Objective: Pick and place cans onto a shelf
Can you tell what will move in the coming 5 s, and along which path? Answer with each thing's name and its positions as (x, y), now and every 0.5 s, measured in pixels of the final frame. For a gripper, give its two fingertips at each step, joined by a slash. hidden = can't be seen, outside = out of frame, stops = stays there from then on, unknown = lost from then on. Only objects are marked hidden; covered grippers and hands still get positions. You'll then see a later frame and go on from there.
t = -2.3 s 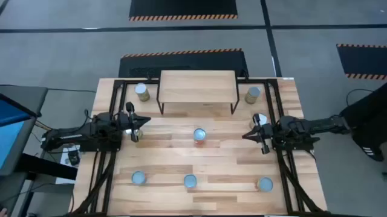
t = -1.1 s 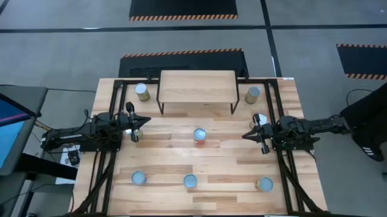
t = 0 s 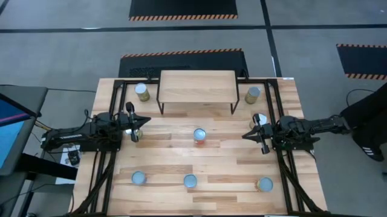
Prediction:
tan labeled can: (258, 122) (258, 122) (258, 122) (258, 122) (258, 122) hidden hidden hidden hidden hidden (238, 125)
robot's right gripper: (242, 138)/(241, 136) (242, 138)/(241, 136) (244, 136)/(243, 134) (249, 131)/(249, 129) (247, 105)/(247, 105) (248, 113)/(249, 113) (254, 123)/(256, 121) (256, 125)/(259, 122) (257, 124)/(258, 123) (257, 121)/(257, 121) (253, 125)/(253, 125)

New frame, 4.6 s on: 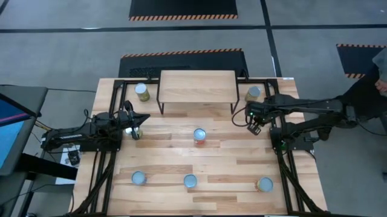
tan labeled can: hidden (238, 125) (220, 98) (221, 77) (223, 74) stops
robot's right gripper: (258, 121)/(258, 121) (248, 125)/(248, 125) (224, 99)/(224, 99) (223, 78)/(223, 78) (229, 78)/(229, 77) (228, 80)/(228, 79) (227, 80)/(226, 77) (224, 75)/(223, 72) (229, 80)/(229, 80) (227, 87)/(227, 87) (219, 113)/(219, 112)

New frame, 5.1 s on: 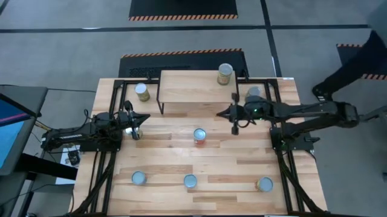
yellow-green labeled can: (142, 92) (142, 92) (142, 92) (142, 92) (142, 92) (142, 92) (142, 92) (142, 92) (140, 88) (136, 76) (147, 63)
robot's left gripper: (151, 116)/(151, 116) (151, 116)/(151, 116) (152, 117)/(152, 117) (150, 109)/(150, 109) (146, 96)/(146, 96) (143, 92)/(143, 93) (142, 92)/(145, 97) (143, 93)/(143, 95) (140, 94)/(140, 94) (135, 83)/(135, 83) (139, 63)/(139, 63)
robot's right gripper: (216, 116)/(216, 114) (203, 117)/(203, 114) (195, 128)/(195, 127) (198, 134)/(198, 133) (211, 129)/(211, 129) (212, 131)/(212, 130) stops

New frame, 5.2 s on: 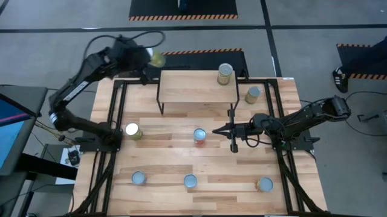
yellow-green labeled can: (155, 58) (187, 66) (195, 75) (198, 78) (197, 78) (196, 78) (196, 78) (197, 78) (200, 79) stops
robot's left gripper: (151, 61)/(151, 61) (184, 68)/(184, 68) (195, 78)/(195, 78) (196, 80)/(196, 80) (198, 76)/(198, 79) (188, 80)/(188, 81) (182, 77)/(182, 77) (188, 76)/(188, 76) (194, 81)/(194, 81) (197, 83)/(197, 83) (175, 81)/(175, 81)
robot's right gripper: (213, 132)/(213, 132) (212, 132)/(212, 132) (212, 133)/(212, 132) (212, 133)/(212, 132) (212, 133)/(212, 132) (212, 133)/(212, 133) (213, 134)/(212, 134) (212, 133)/(212, 133) (210, 126)/(210, 125) (196, 107)/(196, 106) (190, 95)/(191, 95)

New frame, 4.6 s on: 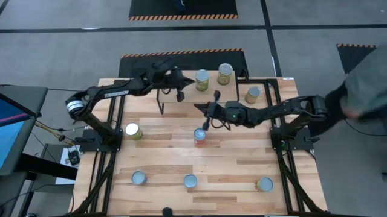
yellow-green labeled can: (202, 80) (202, 80) (204, 78) (206, 76) (207, 74) stops
robot's left gripper: (193, 81)/(193, 81) (171, 84)/(171, 84) (167, 92)/(167, 92) stops
robot's right gripper: (194, 104)/(194, 104) (191, 92)/(192, 92) (196, 88)/(197, 87) (200, 84)/(200, 84) (202, 88)/(202, 88) (209, 82)/(209, 82) (211, 78)/(211, 78) (206, 100)/(206, 100) (198, 136)/(198, 131) (200, 143)/(199, 136) (199, 139)/(199, 137)

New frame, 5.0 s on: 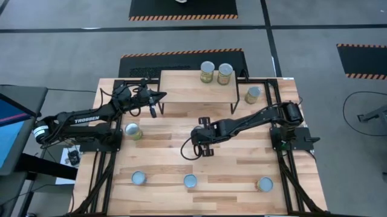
red and white can: (199, 134) (194, 131) (192, 104) (192, 81) (189, 86) stops
robot's right gripper: (199, 139)/(199, 137) (195, 135)/(194, 134) (188, 112)/(188, 111) (195, 85)/(195, 85) (192, 89)/(192, 88) (191, 89)/(191, 88) (192, 90)/(191, 89) (191, 89)/(190, 85) (194, 91)/(194, 90) (189, 96)/(189, 95) (184, 101)/(185, 101)

